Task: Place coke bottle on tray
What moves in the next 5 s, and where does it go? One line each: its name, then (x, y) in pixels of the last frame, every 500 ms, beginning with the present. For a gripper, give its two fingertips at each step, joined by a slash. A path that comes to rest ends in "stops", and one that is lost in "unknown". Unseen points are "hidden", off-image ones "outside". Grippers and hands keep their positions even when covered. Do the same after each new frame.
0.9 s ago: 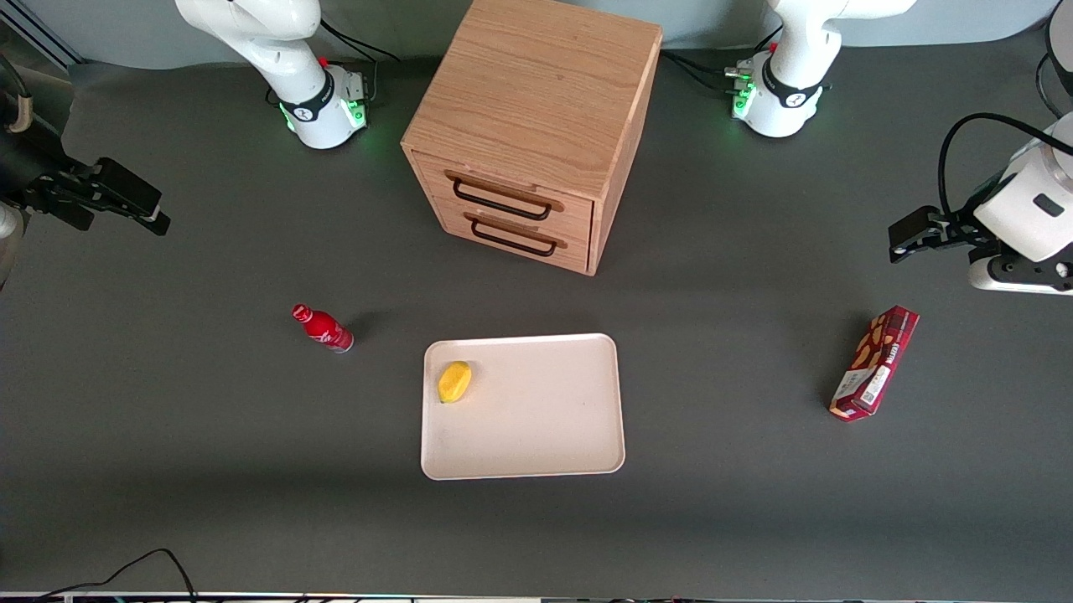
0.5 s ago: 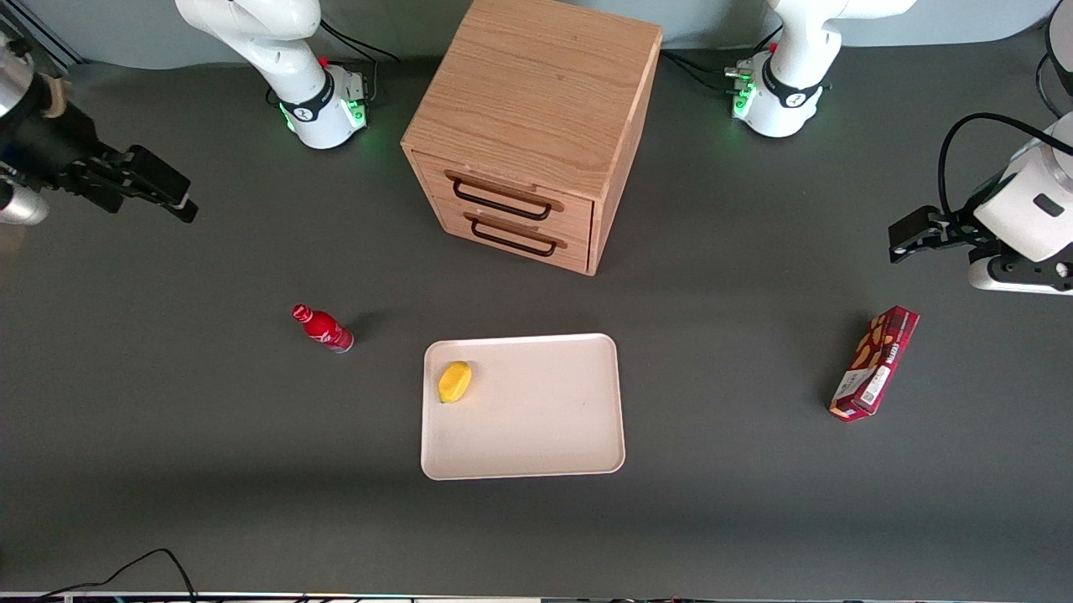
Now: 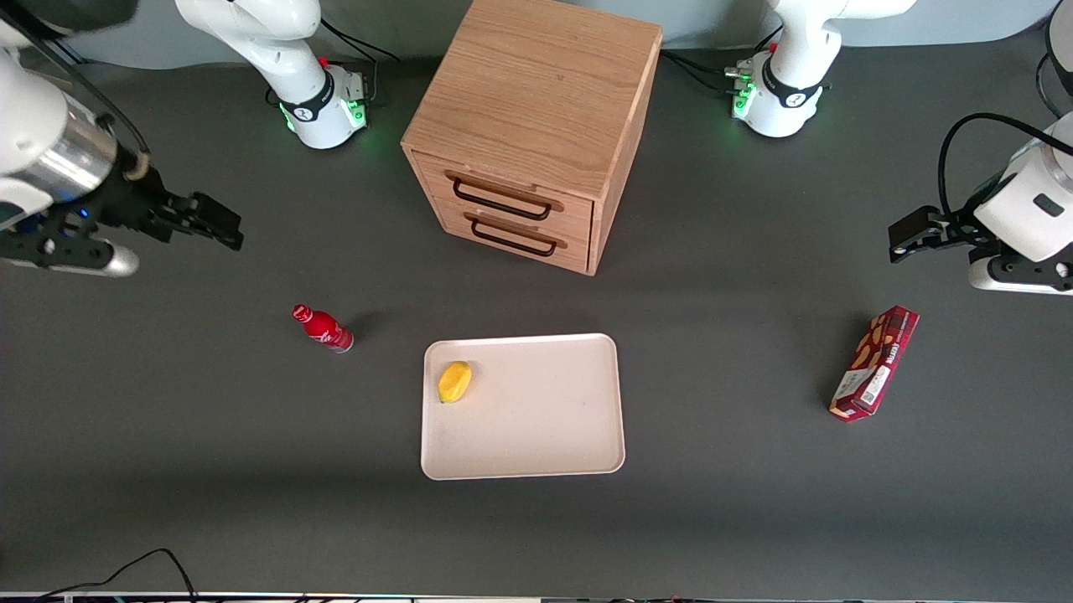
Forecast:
red coke bottle: (325, 330) (325, 330) (325, 330) (325, 330) (326, 330) (327, 333) (327, 334) (358, 348) (418, 406) (438, 430) (441, 434)
gripper: (173, 236)/(238, 243) (242, 306)/(296, 309) (266, 313)/(313, 316) (278, 315)/(323, 317) (291, 319)/(326, 321) (306, 322)/(322, 322) (276, 319)/(295, 319) (328, 324)/(350, 323) (395, 399)/(413, 400) (416, 425)/(434, 427) (420, 428)/(437, 430)

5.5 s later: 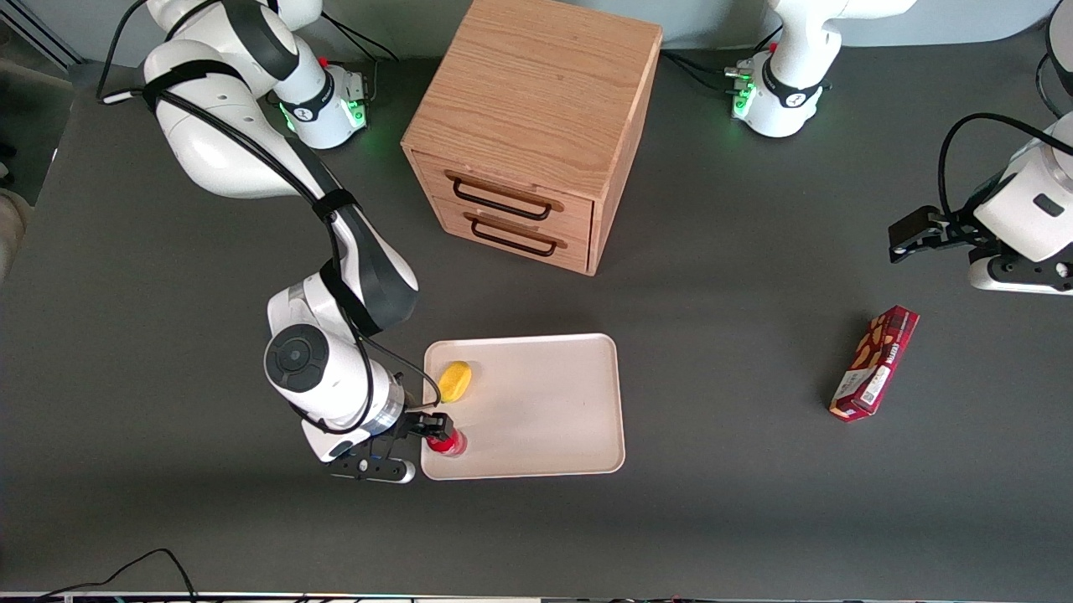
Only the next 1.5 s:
gripper: (408, 434)/(444, 437) (345, 430)/(405, 434) (179, 268)/(252, 274) (90, 188)/(162, 197)

